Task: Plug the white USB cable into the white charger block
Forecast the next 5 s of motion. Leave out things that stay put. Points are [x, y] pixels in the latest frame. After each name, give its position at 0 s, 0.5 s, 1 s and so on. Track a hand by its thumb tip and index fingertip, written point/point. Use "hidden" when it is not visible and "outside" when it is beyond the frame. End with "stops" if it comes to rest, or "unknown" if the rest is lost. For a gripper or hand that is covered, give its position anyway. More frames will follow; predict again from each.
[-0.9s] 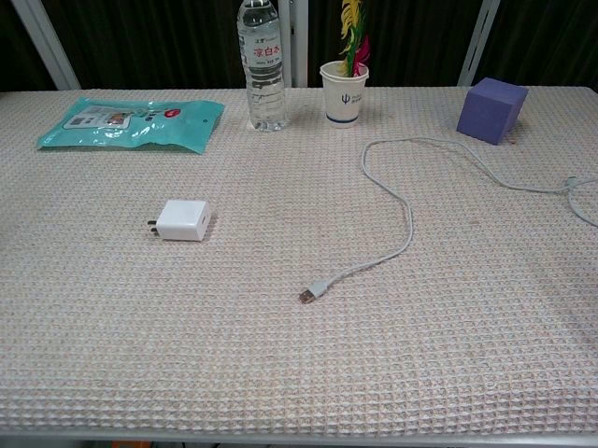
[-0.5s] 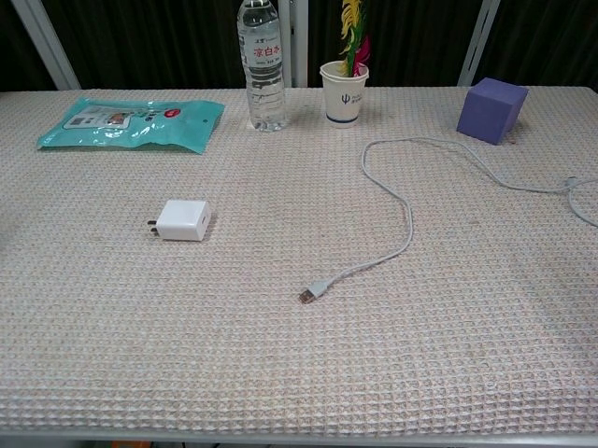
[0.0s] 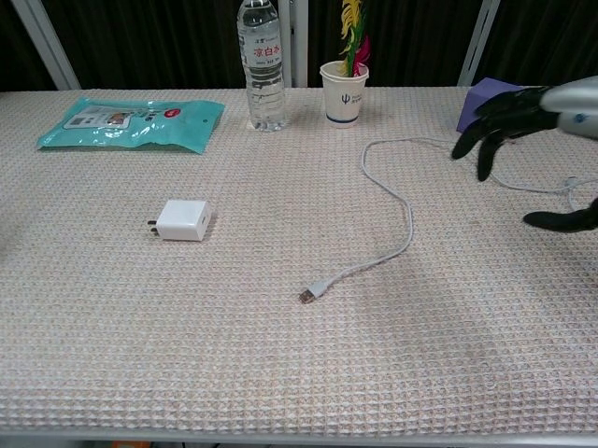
white USB cable: [441, 203] [441, 203] [441, 203] [441, 203] [442, 203] [446, 193] [468, 168] [488, 148] [491, 148] stops
left robot hand: outside outside outside outside outside outside outside [154, 229]/[195, 174] [157, 233]/[186, 189] [164, 234]/[185, 198] [174, 230]/[192, 197]
right robot hand: [526, 218]/[482, 177] [366, 275]/[321, 248] [346, 289]/[313, 271] [335, 296]/[309, 282] [332, 296]/[313, 287] [337, 264]/[321, 254] [401, 161]/[387, 146] [458, 91]/[446, 76] [470, 88]/[458, 73] [472, 94]/[460, 79] [474, 97]/[461, 83]

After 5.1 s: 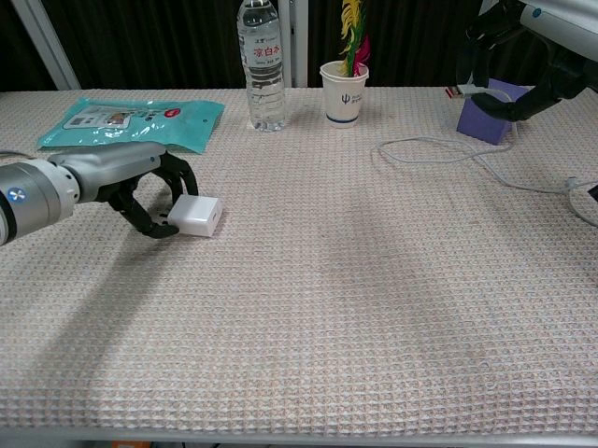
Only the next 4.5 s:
white charger block: [194, 216] [192, 182] [201, 121] [214, 94] [221, 90] [224, 91] [229, 87] [227, 89] [214, 92] [187, 144]
white USB cable: [491, 152] [477, 155] [454, 157] [433, 156] [426, 153] [423, 153] [421, 153] [419, 154] [415, 154] [409, 169]
left robot hand: [176, 230]/[193, 197] [176, 198]/[190, 164] [186, 139]/[195, 102] [201, 111]/[205, 75] [207, 106]/[210, 70] [211, 107]/[214, 71] [215, 101]/[218, 65] [220, 103]/[216, 67] [206, 107]/[203, 71] [178, 158]/[184, 126]
right robot hand: [474, 97]/[462, 83] [436, 102]/[425, 88] [359, 113]/[349, 101] [293, 107]/[287, 94] [278, 98]/[272, 85] [266, 100]/[262, 87] [263, 99]/[260, 86] [259, 101]/[257, 88] [270, 130]/[258, 47] [348, 126]/[330, 19]

